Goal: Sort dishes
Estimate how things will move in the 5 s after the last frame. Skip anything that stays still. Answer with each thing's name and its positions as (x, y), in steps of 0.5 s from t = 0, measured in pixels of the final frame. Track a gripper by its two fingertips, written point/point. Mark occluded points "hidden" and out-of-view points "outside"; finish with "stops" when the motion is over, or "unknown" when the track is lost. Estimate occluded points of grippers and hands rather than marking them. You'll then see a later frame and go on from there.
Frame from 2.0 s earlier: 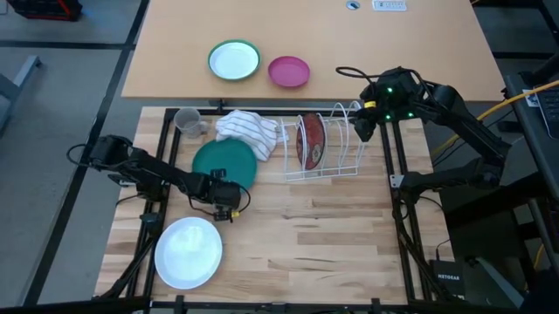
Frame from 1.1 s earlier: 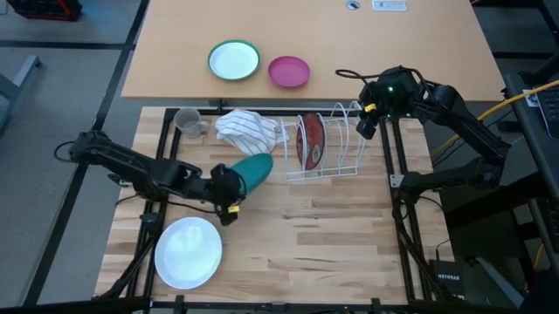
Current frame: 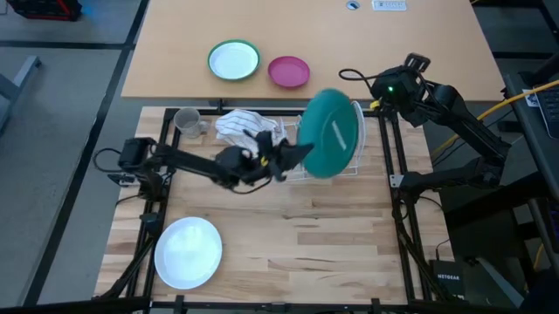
teal plate: (328, 133) (338, 111) (345, 119) (343, 132) (340, 136) (337, 126) (335, 117) (335, 112) (336, 115) (338, 129) (342, 132)
robot's left gripper: (314, 145)/(314, 145) (332, 119)/(332, 119) (341, 119)/(341, 119) (339, 120)/(342, 122) (336, 114)/(339, 115) (330, 101)/(333, 101) (323, 91)/(325, 91) (318, 88)/(324, 87) (322, 93)/(329, 96) (325, 100)/(332, 105) (332, 109)/(337, 118)
robot's right gripper: (394, 78)/(399, 70) (395, 77)/(401, 69) (390, 80)/(395, 72) (389, 81)/(393, 73) (387, 82)/(392, 74) (367, 106)/(372, 99) (365, 110)/(369, 102) (363, 108)/(368, 101) (361, 110)/(366, 102) (353, 113)/(357, 105) (355, 111)/(359, 103)

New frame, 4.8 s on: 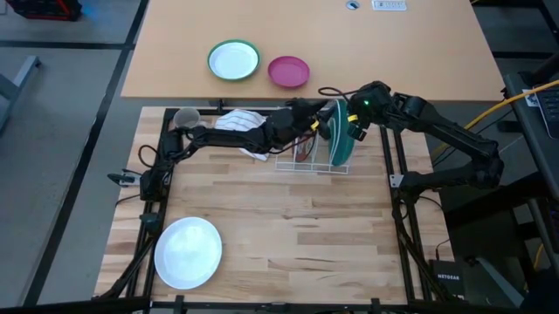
large white plate: (188, 253) (188, 253) (188, 253) (188, 253) (188, 253) (187, 253) (186, 253) (188, 249) (198, 238) (210, 234) (210, 233)
robot's left gripper: (329, 102)/(336, 108) (293, 142)/(295, 153) (221, 218)/(224, 228) (214, 259)/(220, 267) (212, 260)/(219, 267) (215, 265)/(222, 271) (213, 262)/(220, 268) (215, 260)/(219, 263) (231, 248)/(232, 249) (260, 218)/(260, 219) (231, 240)/(231, 240)
robot's right gripper: (354, 111)/(358, 104) (358, 111)/(362, 103) (335, 147)/(336, 138) (323, 194)/(321, 185) (309, 234)/(308, 225) (295, 248)/(294, 238) (283, 249)/(282, 240) (279, 249)/(278, 240) (278, 250)/(277, 241) (276, 245)/(276, 236) (278, 250)/(277, 241)

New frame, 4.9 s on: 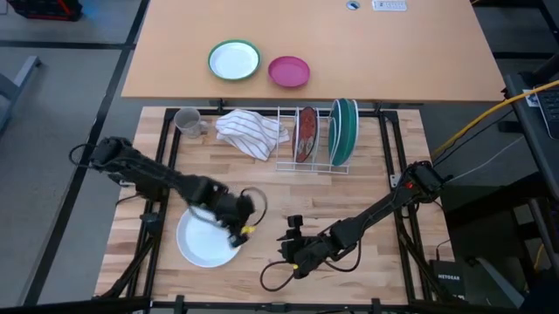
large white plate: (210, 234) (210, 233) (211, 232) (211, 230) (211, 229) (211, 229) (211, 229) (211, 229) (211, 229) (205, 222) (204, 228)
robot's left gripper: (244, 231)/(244, 231) (206, 269)/(206, 269) (196, 270)/(194, 283) (195, 263)/(193, 274) (195, 266)/(197, 277) (202, 256)/(201, 267) (196, 250)/(194, 261) (196, 249)/(194, 259) (197, 249)/(194, 260) (197, 253)/(196, 255) (200, 261)/(200, 263)

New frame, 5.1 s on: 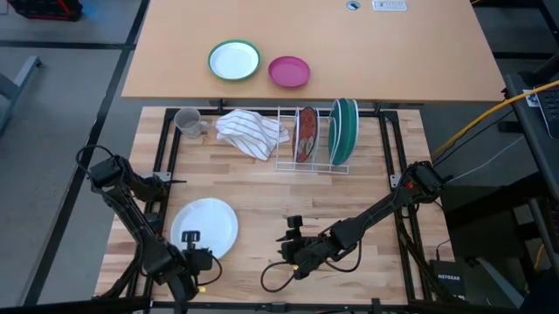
large white plate: (204, 230) (215, 230) (225, 230) (237, 225) (242, 227) (241, 229) (246, 227) (248, 226) (249, 225) (251, 224) (255, 227)
small white plate: hidden hidden (228, 225) (239, 222) (245, 223) (244, 224) (244, 222) (246, 220) (248, 219) (250, 220) (252, 222)
robot's left gripper: (202, 262)/(202, 263) (208, 264)/(208, 264) (226, 261)/(226, 261) (239, 255)/(239, 255) (243, 257)/(243, 257) (243, 256)/(243, 260) (240, 250)/(240, 259) (242, 249)/(241, 251) (242, 250)/(242, 251) (242, 249)/(242, 251) (251, 252)/(251, 253)
robot's right gripper: (278, 250)/(277, 241) (258, 255)/(256, 248) (250, 249)/(247, 241) (257, 248)/(253, 241) (258, 246)/(255, 241) (257, 248)/(256, 247) (251, 252)/(251, 250) (251, 252)/(250, 249) (253, 251)/(252, 249) (255, 254)/(250, 245) (262, 248)/(255, 239)

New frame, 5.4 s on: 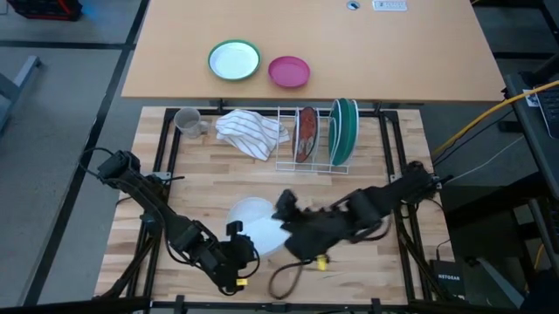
large white plate: (259, 238) (273, 231) (307, 220) (321, 156) (324, 130) (325, 124) (324, 131) stops
robot's left gripper: (257, 256)/(257, 257) (269, 249)/(269, 249) (297, 235)/(297, 235) (316, 165)/(316, 165) (319, 131)/(319, 131) (325, 125)/(325, 125) (325, 133)/(325, 133) (325, 133)/(327, 134) (325, 131)/(330, 134) (330, 122)/(334, 125) (327, 186)/(326, 193)
robot's right gripper: (279, 226)/(272, 217) (330, 184)/(326, 172) (357, 154)/(356, 141) (381, 138)/(381, 124) (384, 142)/(385, 130) (375, 156)/(376, 145) (363, 167)/(364, 157) (359, 174)/(359, 164) (359, 176)/(359, 166) (359, 177)/(359, 167) (353, 194)/(351, 183)

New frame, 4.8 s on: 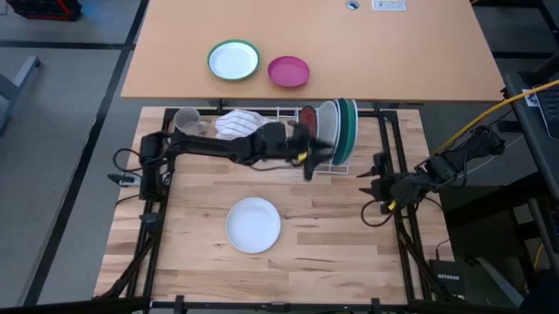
robot's left gripper: (337, 146)/(338, 153) (296, 231)/(295, 238) (261, 249)/(260, 257) (246, 247)/(245, 255) (244, 244)/(243, 252) (244, 246)/(243, 253) (245, 244)/(244, 252) (240, 245)/(240, 252) (241, 237)/(240, 244) (245, 242)/(245, 243) (277, 241)/(277, 241)
robot's right gripper: (359, 188)/(358, 177) (341, 212)/(339, 201) (327, 228)/(324, 217) (318, 239)/(315, 229) (318, 240)/(315, 230) (317, 238)/(314, 228) (317, 238)/(315, 228) (318, 238)/(315, 228) (318, 238)/(315, 228) (318, 238)/(315, 228) (310, 235)/(308, 224)

